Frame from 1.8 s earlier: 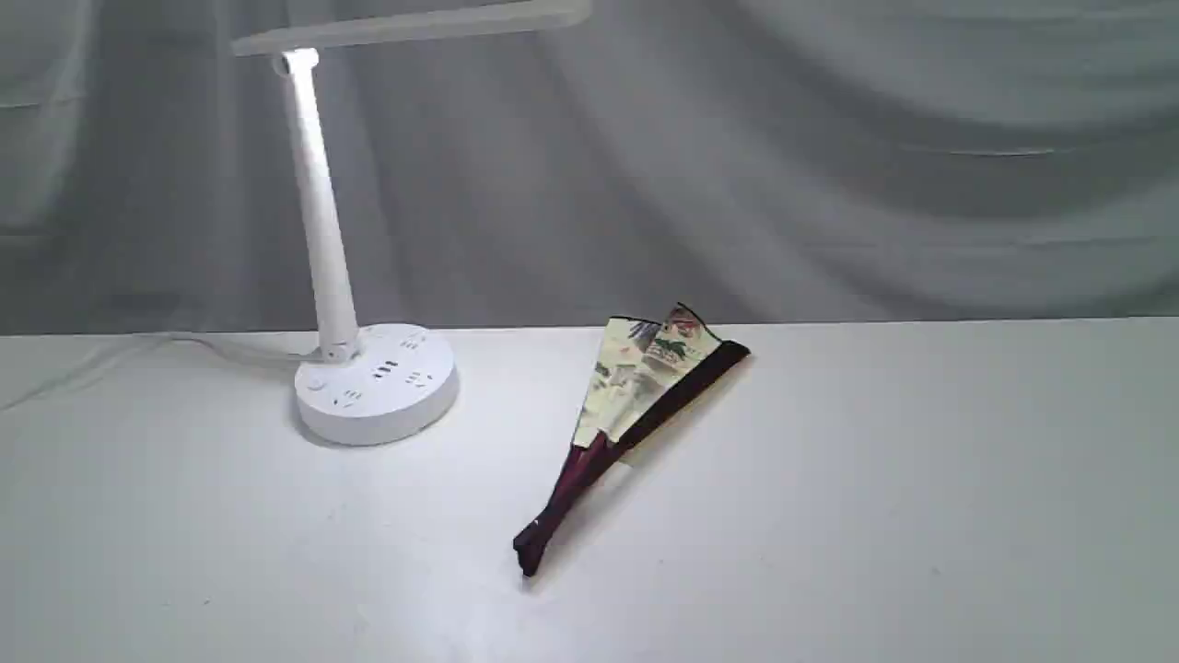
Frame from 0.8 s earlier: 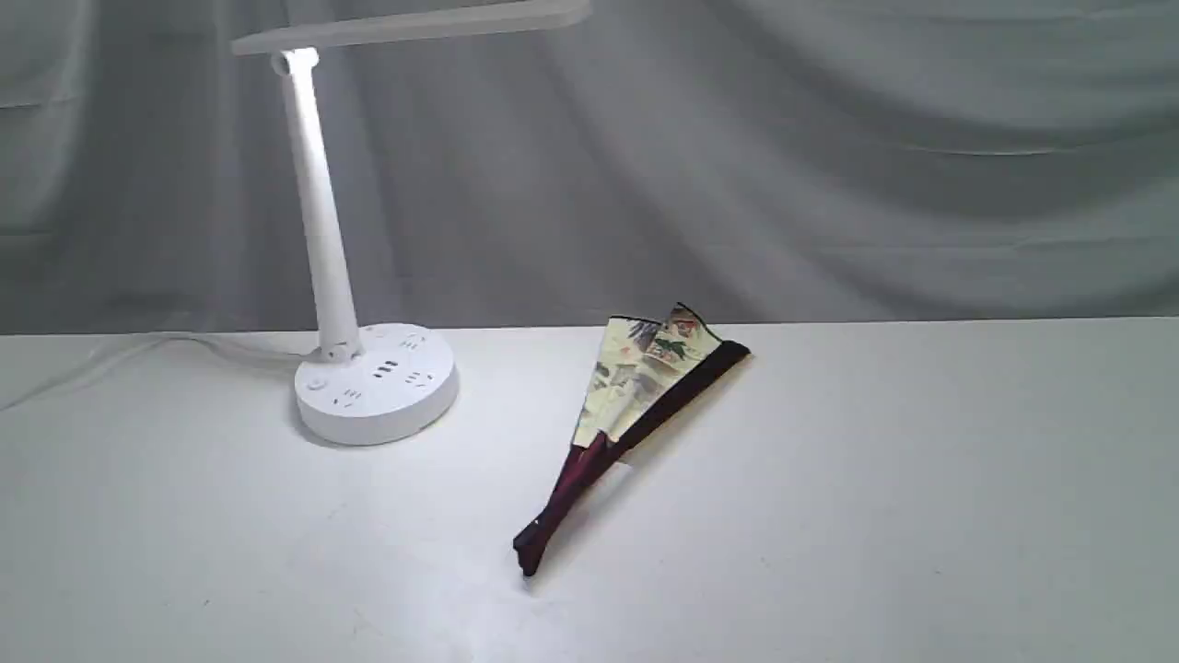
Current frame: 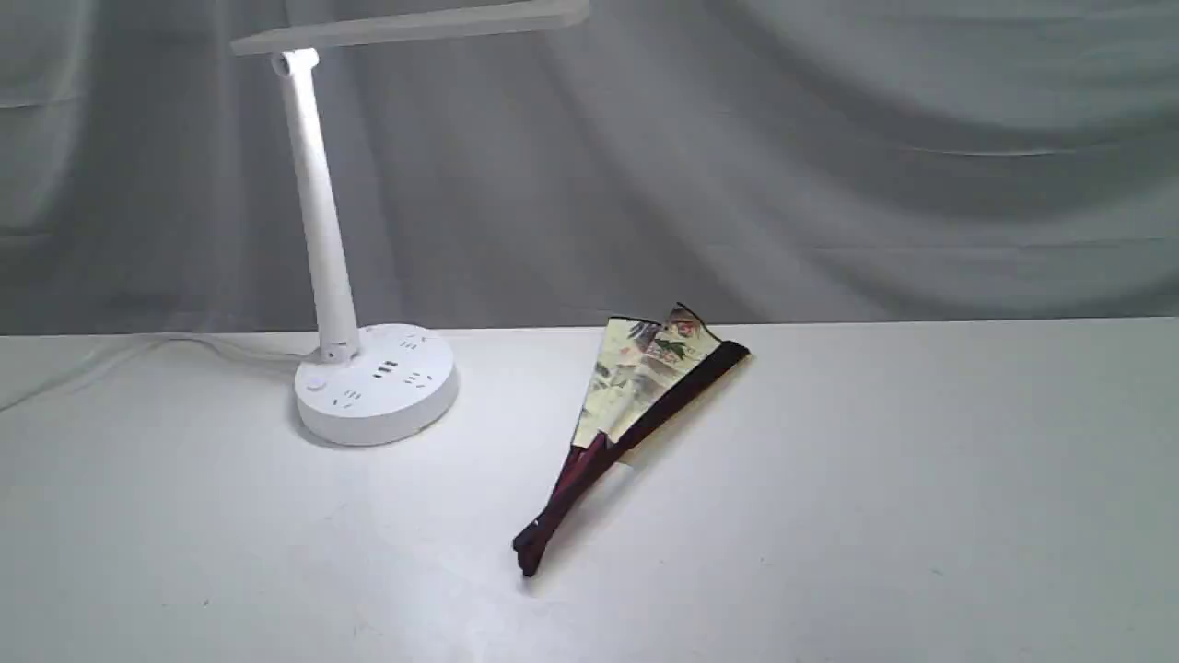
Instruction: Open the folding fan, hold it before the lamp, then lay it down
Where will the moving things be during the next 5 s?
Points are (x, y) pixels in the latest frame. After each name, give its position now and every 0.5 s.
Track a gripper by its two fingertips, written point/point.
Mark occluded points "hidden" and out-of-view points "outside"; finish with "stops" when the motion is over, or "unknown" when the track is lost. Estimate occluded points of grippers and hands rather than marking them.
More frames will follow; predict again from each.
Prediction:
robot's left gripper: outside outside (23, 398)/(23, 398) (114, 430)/(114, 430) (171, 458)/(171, 459) (241, 472)/(241, 472) (238, 483)/(238, 483) stops
robot's right gripper: outside outside (1151, 362)/(1177, 360) (1055, 403)/(1113, 396) (1011, 449)/(1066, 450) (839, 504)/(885, 505) (702, 404)/(740, 424) (652, 410)/(695, 451) (619, 400)/(652, 443) (600, 403)/(634, 446) (618, 404)/(653, 448)

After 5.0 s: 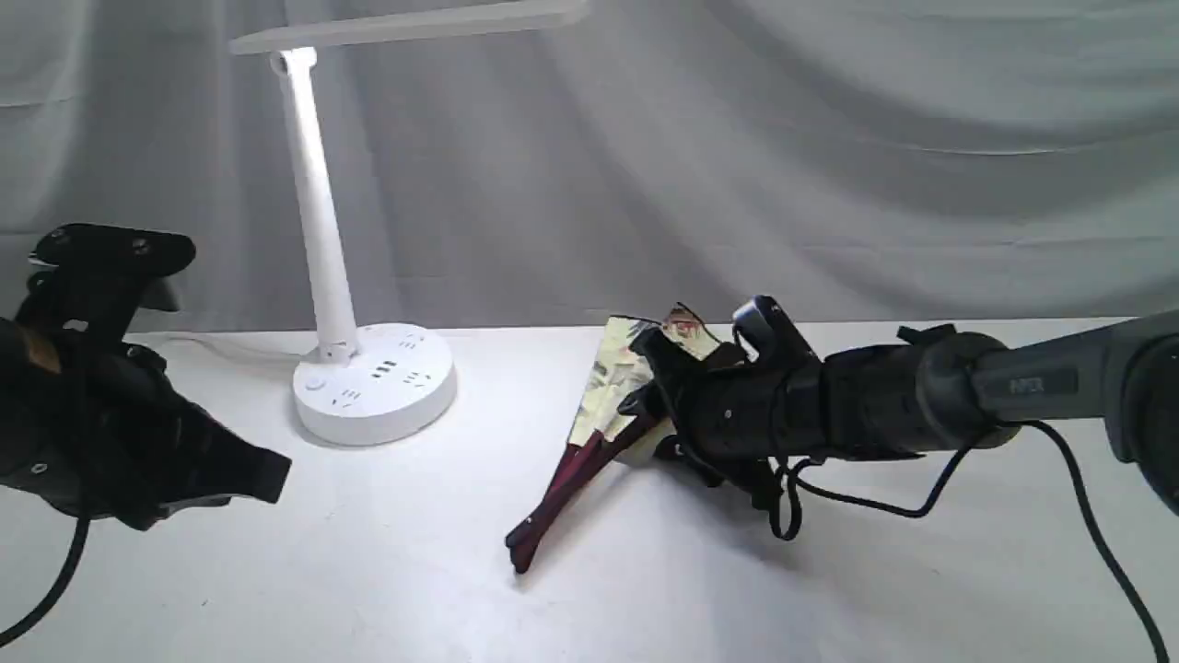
folding paper fan: (630, 405) (617, 403) (608, 400) (595, 401) (588, 408) (604, 414) (620, 421) (695, 440) (784, 459) (812, 465) (814, 457)
robot's left gripper: (238, 487)/(238, 487) (238, 485)/(238, 485) (239, 485)/(239, 485) (239, 485)/(239, 485) (239, 485)/(239, 485) (239, 485)/(239, 485) (250, 442)/(250, 442) (280, 457)/(280, 457) (281, 460)/(281, 460) (278, 475)/(278, 475) (399, 448)/(399, 448)
robot's right gripper: (618, 404)/(653, 448) (606, 407)/(638, 453) (580, 400)/(602, 436) (590, 414)/(594, 421) (568, 417)/(571, 424) (598, 391)/(599, 398) (644, 407)/(645, 415) (685, 452)/(688, 460) (831, 508)/(834, 516) (844, 513)/(847, 521) (844, 505)/(847, 513)

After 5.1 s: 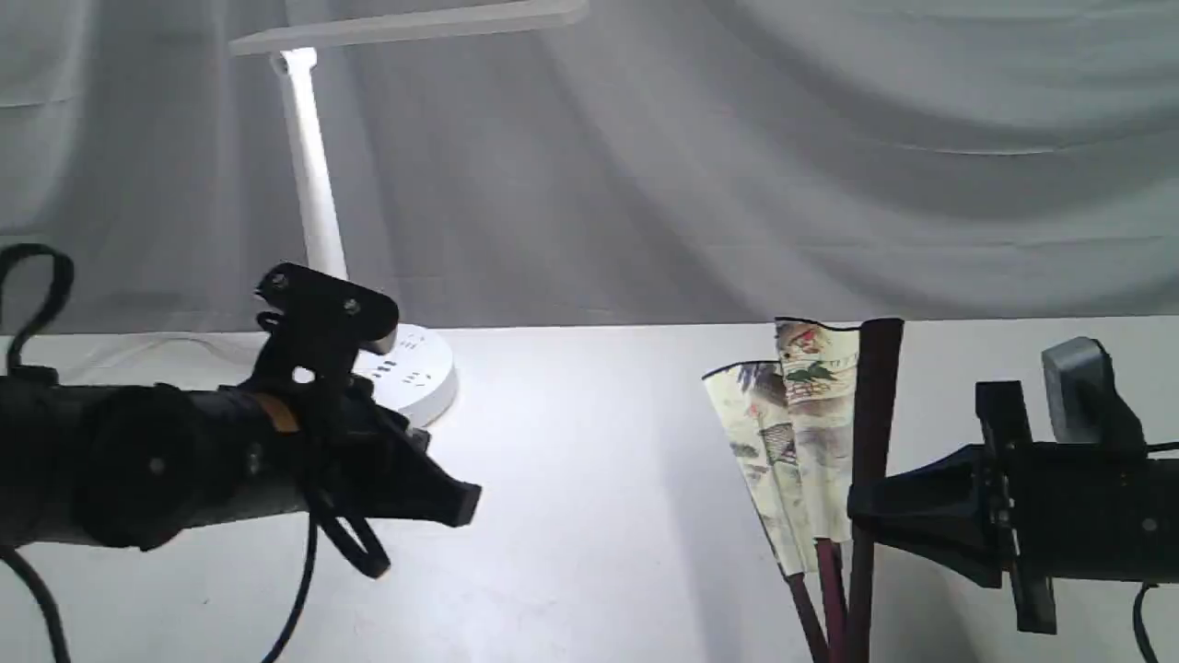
folding paper fan: (814, 455) (814, 451) (814, 449) (812, 448) (811, 446) (811, 446) (811, 446) (811, 446) (812, 441) (812, 433) (807, 425)
robot's left gripper: (427, 449)/(427, 449) (464, 432)/(464, 432) (544, 448)/(552, 449) (616, 510)/(658, 474) (714, 466)/(725, 412) (747, 480)/(754, 427) (766, 493)/(772, 440) (780, 500)/(786, 451) (796, 498)/(800, 473) (796, 479)/(797, 476) (784, 460)/(784, 457)
robot's right gripper: (844, 505)/(847, 513) (844, 500)/(847, 508) (844, 500)/(847, 508) (844, 504)/(847, 512) (844, 504)/(847, 512) (844, 504)/(847, 512) (844, 504)/(847, 512) (844, 505)/(847, 512) (844, 507)/(847, 514) (844, 502)/(847, 509) (845, 475)/(848, 482)

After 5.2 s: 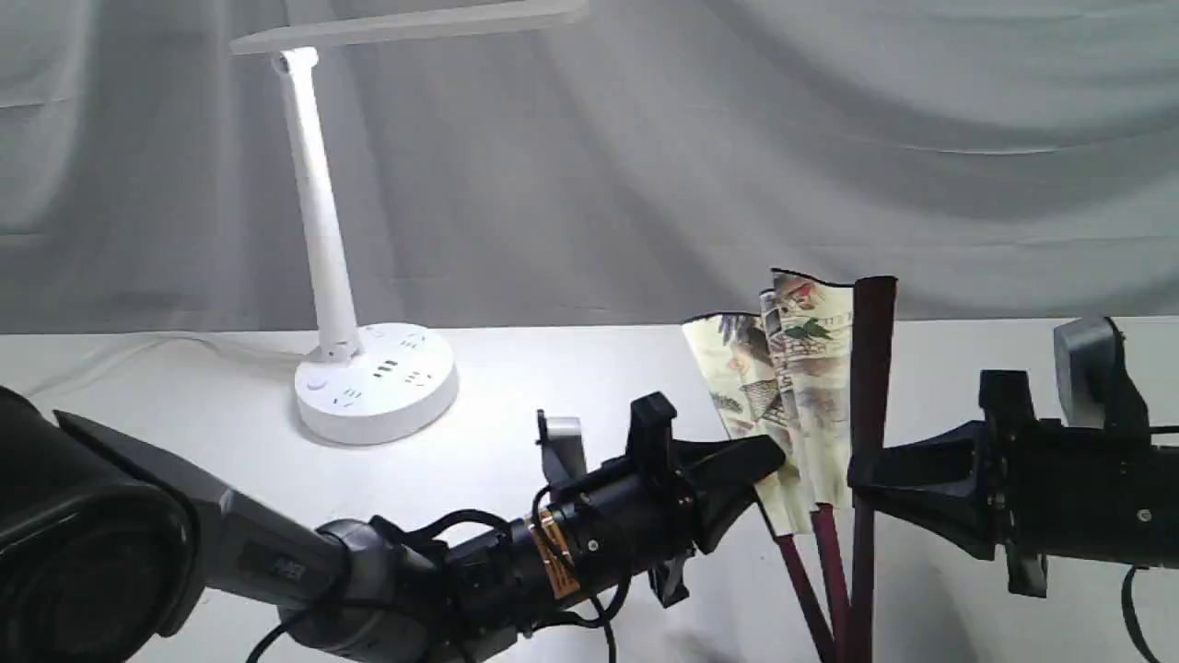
folding paper fan: (805, 422) (784, 407) (763, 391) (749, 376) (764, 359) (776, 344) (779, 342) (782, 339) (755, 338) (721, 337) (669, 331)
robot's left gripper: (782, 456)/(782, 454) (739, 465)/(739, 462) (662, 469)/(662, 467) (610, 431)/(610, 428) (594, 420)/(594, 417) (569, 409)/(569, 406) (561, 407)/(560, 404) (554, 406)/(554, 403) (560, 410)/(559, 407) (530, 397)/(529, 393) (449, 391)/(447, 385)
robot's right gripper: (845, 472)/(848, 479) (844, 468)/(846, 475) (869, 445)/(871, 453) (900, 413)/(901, 420) (952, 399)/(953, 408) (982, 394)/(983, 403) (1006, 395)/(1006, 404) (1022, 395)/(1022, 404) (1038, 402)/(1038, 412) (1017, 404)/(1017, 415) (936, 392)/(936, 403)

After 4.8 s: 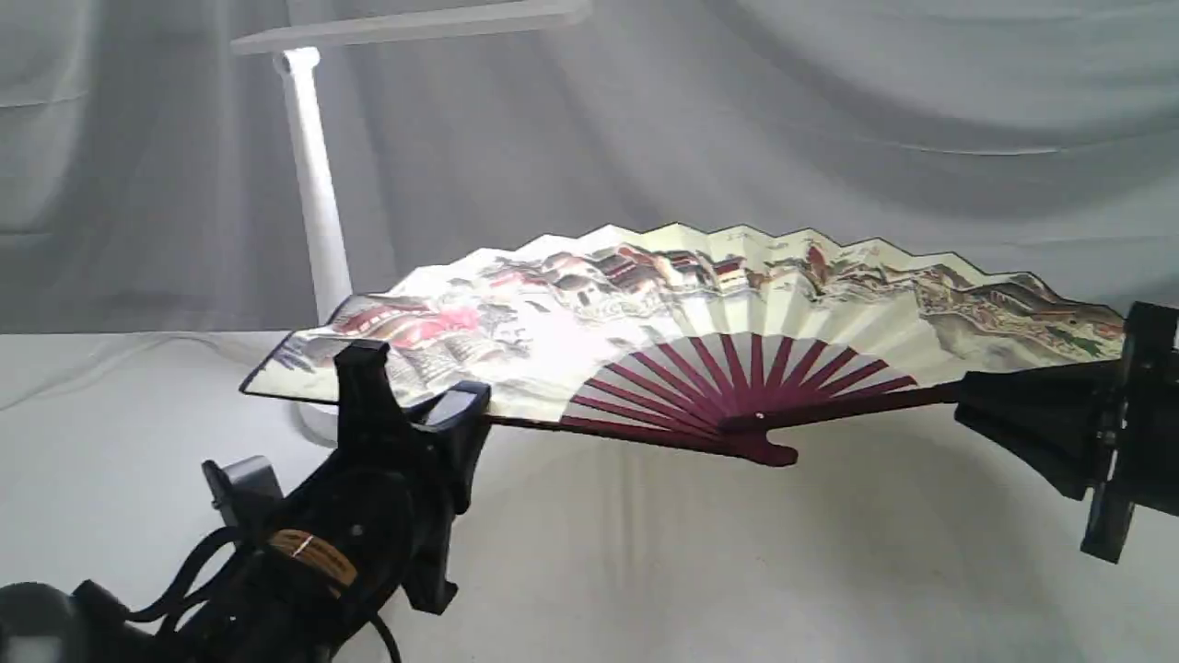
folding paper fan: (691, 333) (637, 328) (584, 284) (531, 249) (497, 221) (489, 173) (484, 140) stops
robot's left gripper: (479, 395)/(478, 391) (425, 385)/(423, 378) (370, 364)/(368, 358) (294, 326)/(290, 320) (275, 308)/(271, 302) (238, 234)/(233, 227) stops
robot's right gripper: (964, 393)/(963, 404) (927, 398)/(927, 410) (866, 339)/(866, 350) (786, 275)/(787, 286) (759, 240)/(760, 250) (771, 163)/(772, 174) stops

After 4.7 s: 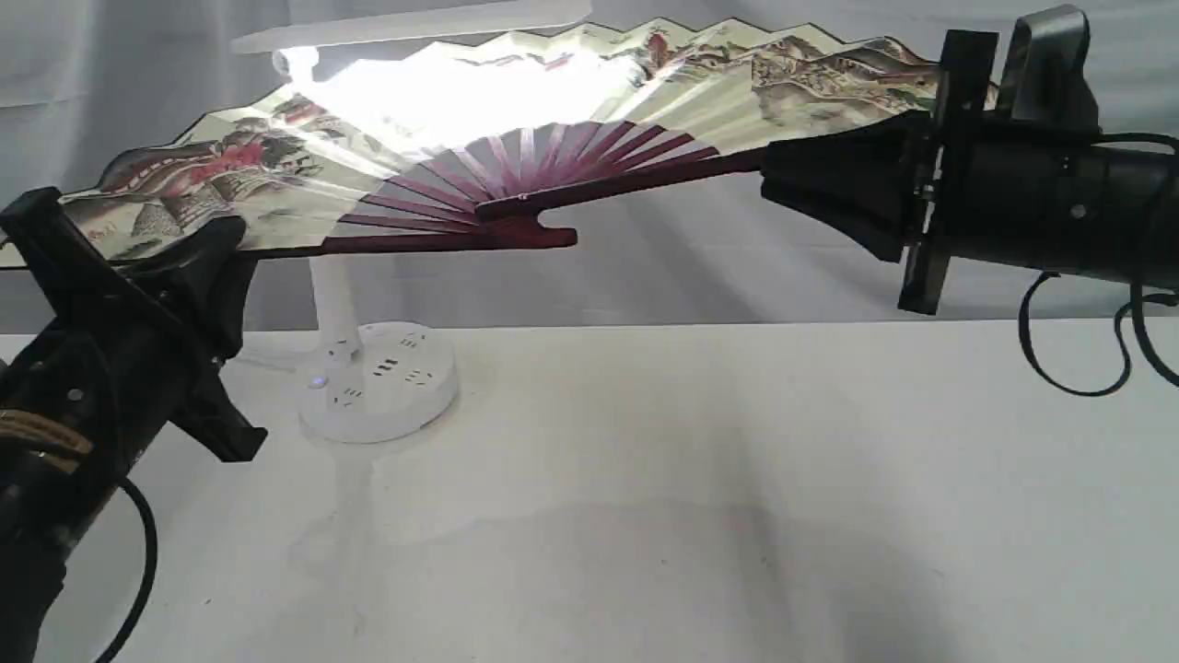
folding paper fan: (484, 140) (486, 141) (499, 187) (552, 294) (652, 365) (733, 397) (751, 429) (757, 444) (763, 459) (769, 472) (772, 475)
robot's left gripper: (238, 233)/(233, 227) (238, 233)/(233, 227) (254, 250)/(249, 244) (307, 334)/(305, 328) (441, 402)/(440, 398) (523, 441)/(522, 437) (536, 449)/(535, 443) (519, 477)/(519, 462) (522, 491)/(524, 475) (538, 538)/(564, 454) (472, 554)/(527, 473)
robot's right gripper: (772, 161)/(772, 172) (772, 160)/(773, 171) (771, 193)/(772, 204) (814, 334)/(816, 344) (926, 412)/(928, 423) (987, 448)/(991, 459) (979, 491)/(982, 501) (1020, 527)/(1020, 527) (1029, 538)/(1029, 538) (1017, 526)/(1017, 526) (1017, 524)/(1017, 524)

